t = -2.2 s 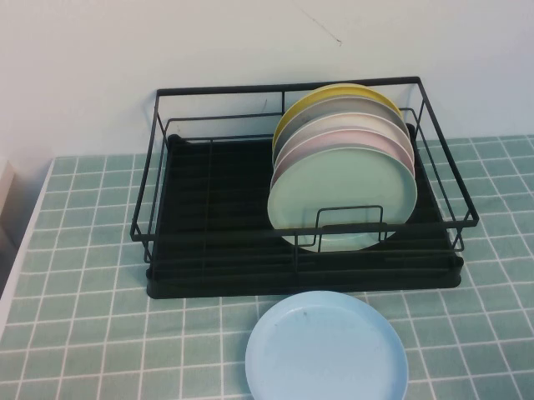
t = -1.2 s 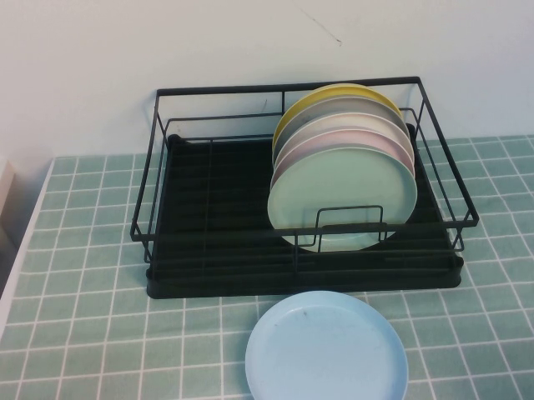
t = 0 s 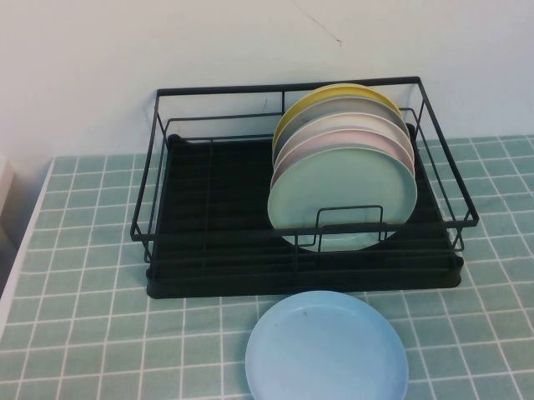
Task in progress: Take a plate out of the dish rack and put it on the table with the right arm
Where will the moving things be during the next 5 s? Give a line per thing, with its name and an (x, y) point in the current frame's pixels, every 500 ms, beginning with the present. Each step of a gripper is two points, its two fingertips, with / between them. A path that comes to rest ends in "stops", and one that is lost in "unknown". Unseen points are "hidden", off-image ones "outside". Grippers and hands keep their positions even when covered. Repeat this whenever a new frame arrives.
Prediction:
light green plate: (342, 199) (342, 199) (342, 199) (342, 199) (342, 199) (345, 198) (351, 198) (352, 199) (351, 202) (409, 105) (378, 198)
robot's right gripper: outside outside (445, 170)/(446, 148) (385, 167)/(387, 131) (369, 163)/(372, 130) (365, 164)/(368, 134) (387, 150)/(387, 117) (379, 176)/(378, 145) (370, 173)/(370, 152) (429, 92)/(433, 80) (488, 251)/(497, 246)

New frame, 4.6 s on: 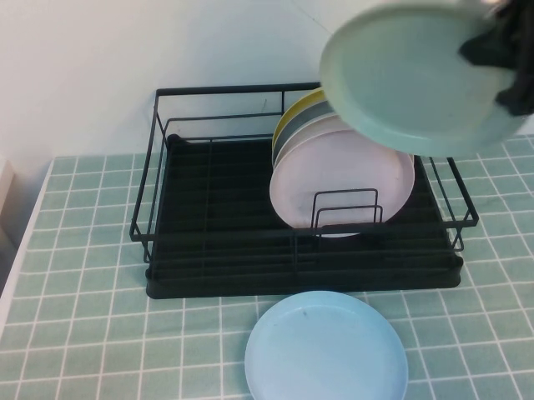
light green plate: (424, 80) (367, 227) (333, 320) (332, 332) (331, 343) (330, 349) (328, 355) (327, 360) stops
robot's right gripper: (463, 60)/(470, 48) (464, 302)/(472, 298) (365, 318)/(372, 316) (361, 325)/(372, 319) (361, 313)/(378, 294) (444, 279)/(453, 265) outside outside outside outside outside

